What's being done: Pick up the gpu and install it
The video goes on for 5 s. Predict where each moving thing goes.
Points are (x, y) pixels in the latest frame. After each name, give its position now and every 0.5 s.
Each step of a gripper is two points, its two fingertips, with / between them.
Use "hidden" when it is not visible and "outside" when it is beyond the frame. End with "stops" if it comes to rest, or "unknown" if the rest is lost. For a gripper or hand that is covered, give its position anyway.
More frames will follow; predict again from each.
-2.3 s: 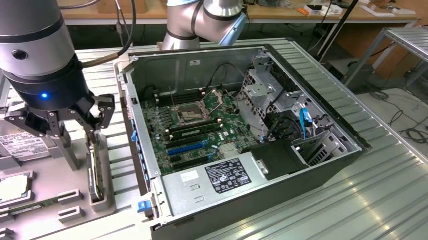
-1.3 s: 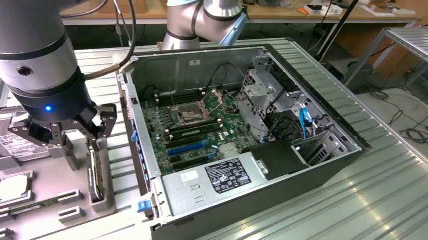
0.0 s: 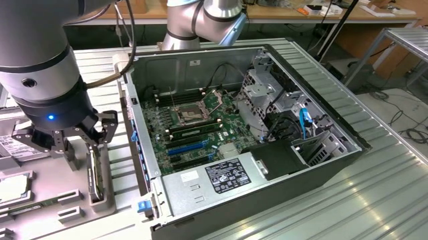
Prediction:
gripper: (99, 151)/(75, 156) (99, 153)/(76, 157) (100, 154)/(77, 158) (100, 155)/(77, 160) (100, 156)/(78, 161) (101, 158)/(79, 163) (102, 160)/(80, 165) (103, 162)/(81, 166) (103, 163)/(81, 168) stops

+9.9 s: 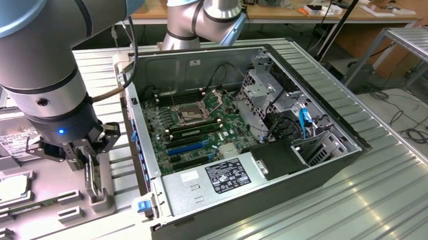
graphics card: (92, 171) (92, 170) (91, 169) (90, 167) (89, 166) (88, 164) (87, 162) (86, 160) stops
gripper: (96, 161)/(87, 163) (96, 160)/(86, 162) (95, 158)/(85, 160) (94, 157)/(84, 159) (94, 155)/(83, 157) (93, 153)/(82, 155) (91, 150)/(81, 152) (91, 148)/(80, 150) stops

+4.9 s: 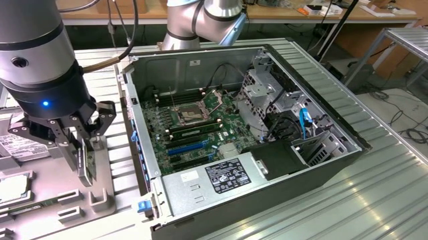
graphics card: (86, 159) (84, 156) (82, 153) (81, 149) (80, 146) (79, 143) (78, 140) (76, 137) (75, 134) (73, 130) (71, 126)
gripper: (90, 147)/(79, 149) (89, 143)/(77, 145) (87, 140)/(76, 142) (86, 137)/(74, 139) (85, 134)/(73, 137) (83, 131)/(71, 133) (82, 128)/(70, 131) (81, 126)/(69, 128) (79, 121)/(66, 123) (78, 118)/(65, 120) (76, 114)/(63, 116)

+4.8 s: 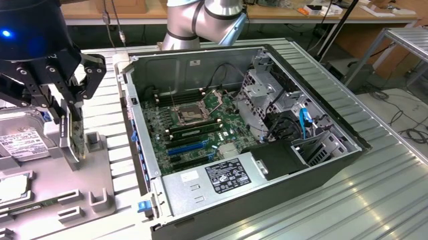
graphics card: (72, 127) (69, 124) (67, 120) (66, 117) (65, 114) (64, 113) (65, 112) (67, 112) (69, 112) (73, 111) (76, 111)
gripper: (77, 116)/(63, 118) (75, 111)/(61, 113) (72, 106)/(58, 108) (71, 102)/(57, 104) (69, 98)/(54, 99) (68, 97)/(54, 99) (69, 97)/(54, 98) (72, 96)/(57, 98) (74, 96)/(60, 98) (77, 96)/(62, 97) (81, 95)/(66, 97)

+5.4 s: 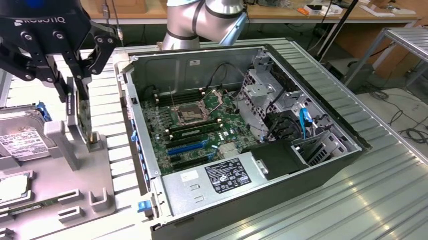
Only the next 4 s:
graphics card: (79, 111) (82, 110) (85, 110) (87, 109) (90, 109) (92, 109) (94, 108) stops
gripper: (83, 95)/(69, 96) (87, 94)/(73, 96) (89, 94)/(75, 96) (92, 94)/(78, 95) (94, 93)/(80, 95) (97, 93)/(83, 95) (99, 93)/(85, 94) stops

